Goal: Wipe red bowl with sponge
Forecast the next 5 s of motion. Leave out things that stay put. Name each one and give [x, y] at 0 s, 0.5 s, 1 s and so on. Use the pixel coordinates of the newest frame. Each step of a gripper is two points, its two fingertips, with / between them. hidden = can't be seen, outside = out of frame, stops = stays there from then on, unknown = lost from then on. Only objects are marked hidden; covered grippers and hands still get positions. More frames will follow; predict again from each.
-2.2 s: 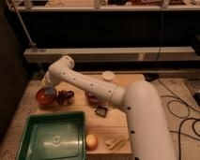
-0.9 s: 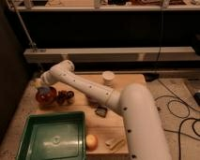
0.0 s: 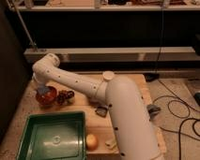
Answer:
blue-grey sponge: [43, 90] [45, 93] [47, 95] [50, 93] [46, 92] [41, 96] [45, 96] [44, 95] [44, 93] [44, 95] [47, 95]
robot's right gripper: [38, 85]/[37, 85] [41, 91]/[40, 92] [43, 91]/[42, 92] [47, 88]/[46, 89] [41, 87]/[40, 87] [35, 93]/[34, 94] [42, 93]/[41, 93] [45, 89]/[44, 90] [39, 89]/[38, 90] [38, 92]/[37, 93] [42, 92]/[41, 93]

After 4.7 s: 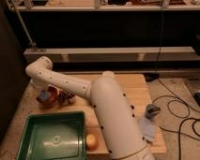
blue-grey sponge: [44, 96] [48, 95] [47, 94] [43, 95] [43, 96] [46, 95] [49, 92] [44, 92] [43, 94] [45, 96] [47, 95]
robot's right gripper: [40, 92]/[39, 93] [44, 92]/[43, 93] [43, 90]/[42, 91] [38, 91]/[37, 92] [39, 93]/[38, 94] [42, 93]/[41, 94] [46, 88]/[45, 89] [41, 87]/[40, 88] [37, 91]/[36, 92] [41, 93]/[40, 93] [45, 90]/[44, 91]

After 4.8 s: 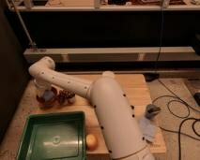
blue-grey sponge: [48, 95] [46, 94] [44, 93] [44, 96] [49, 96] [50, 92] [44, 95] [42, 97] [45, 96] [47, 93] [47, 94]
robot's right gripper: [43, 92]/[42, 93] [46, 88]/[45, 89] [39, 89]/[38, 89] [38, 93]/[37, 94] [45, 93]/[44, 94] [47, 88]/[46, 89] [39, 89]/[38, 90] [37, 95]/[36, 96] [45, 93]/[44, 94] [47, 88]/[46, 88] [38, 91]/[37, 92]

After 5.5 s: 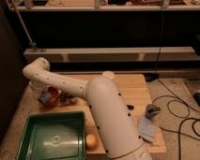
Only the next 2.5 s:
blue-grey sponge: [45, 97] [50, 95] [49, 92] [45, 95] [47, 98] [51, 98]
robot's right gripper: [40, 94]/[39, 95] [46, 93]/[45, 94] [46, 89]/[45, 90] [39, 92]/[38, 93] [40, 95]/[39, 96] [47, 94]/[46, 95]

